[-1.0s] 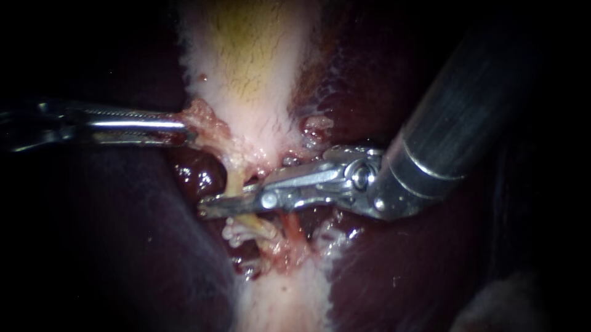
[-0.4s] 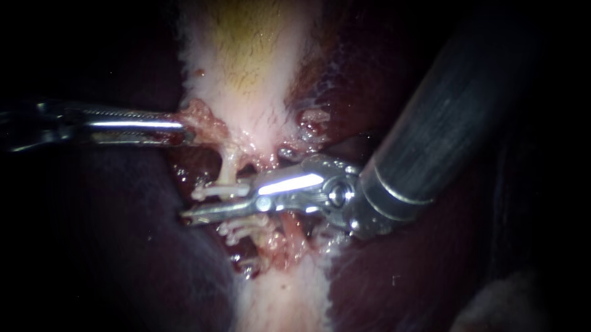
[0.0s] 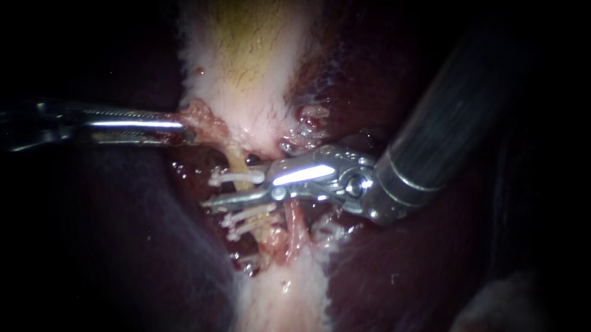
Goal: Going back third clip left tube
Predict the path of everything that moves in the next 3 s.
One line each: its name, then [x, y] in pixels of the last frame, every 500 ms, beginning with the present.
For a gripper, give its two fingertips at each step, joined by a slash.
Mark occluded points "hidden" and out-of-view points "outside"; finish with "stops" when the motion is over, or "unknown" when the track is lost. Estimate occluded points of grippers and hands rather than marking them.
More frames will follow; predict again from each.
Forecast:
white surgical clip: [236, 178] [239, 175] [238, 176] [238, 176] [240, 176] [248, 175] [256, 174]
gallbladder with attached tubes: [252, 107] [252, 106] [251, 106] [251, 106] [252, 106] [259, 105] [265, 104]
left gripper: [191, 121]/[192, 137] [190, 121]/[191, 138] [188, 122]/[189, 139] [187, 122]/[188, 139] [191, 121]/[191, 139] [207, 119]/[207, 136] [223, 117]/[223, 135]
right gripper: [218, 179]/[203, 206] [249, 158]/[223, 199] [287, 148]/[281, 194] [333, 159]/[334, 209] [356, 158]/[358, 211] stops

